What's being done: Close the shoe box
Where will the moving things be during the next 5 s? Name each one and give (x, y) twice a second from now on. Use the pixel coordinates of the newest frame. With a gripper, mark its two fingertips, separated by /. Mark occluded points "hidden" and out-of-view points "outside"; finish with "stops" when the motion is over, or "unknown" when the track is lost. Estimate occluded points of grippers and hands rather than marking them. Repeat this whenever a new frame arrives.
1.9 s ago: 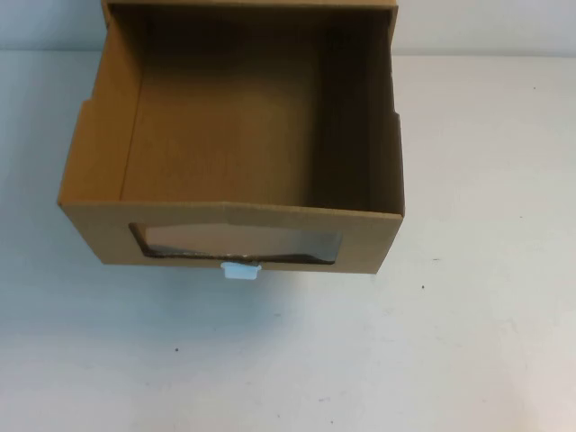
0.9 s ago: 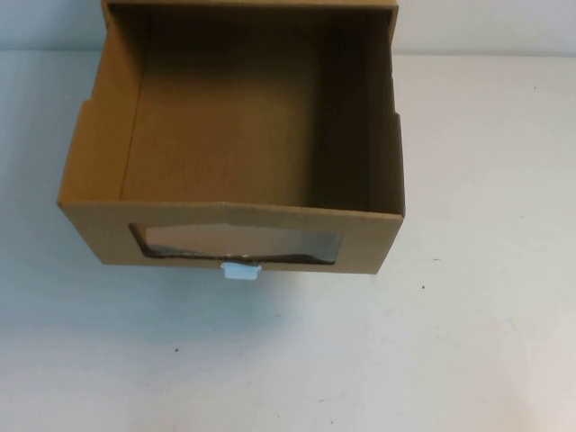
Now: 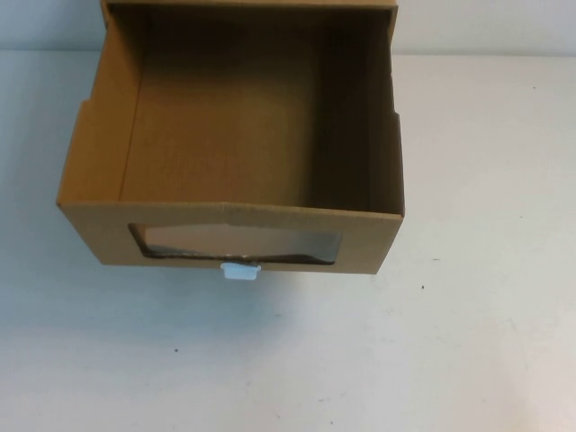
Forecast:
right gripper: outside outside outside outside outside outside outside (357, 266)/(352, 250) (287, 238)/(283, 224) (247, 223)/(244, 211) (265, 237)/(269, 227)

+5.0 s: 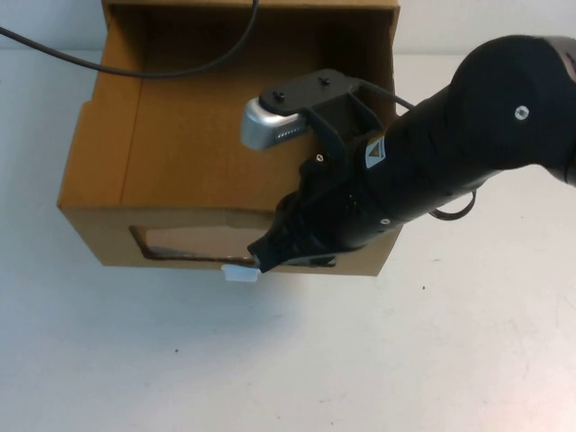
brown cardboard shoe box drawer with window: (236, 144) (246, 130) (245, 109) (248, 97) (245, 86) (246, 81) (247, 78) (248, 73) (248, 65) (249, 61) (249, 58)
right gripper: (265, 237)/(269, 227) (265, 190)/(269, 181) (246, 122)/(251, 113) (263, 87)/(267, 78) (259, 61)/(263, 51) (263, 53)/(267, 43) (270, 50)/(273, 40) (279, 44)/(282, 34) (292, 34)/(295, 24) (300, 25)/(301, 14) (305, 16)/(306, 5)

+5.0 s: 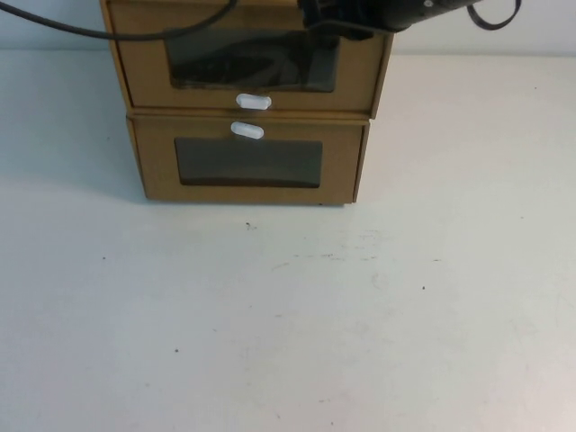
right gripper: (305, 16)/(306, 5) (399, 39)/(394, 22) outside outside outside outside outside outside outside outside outside

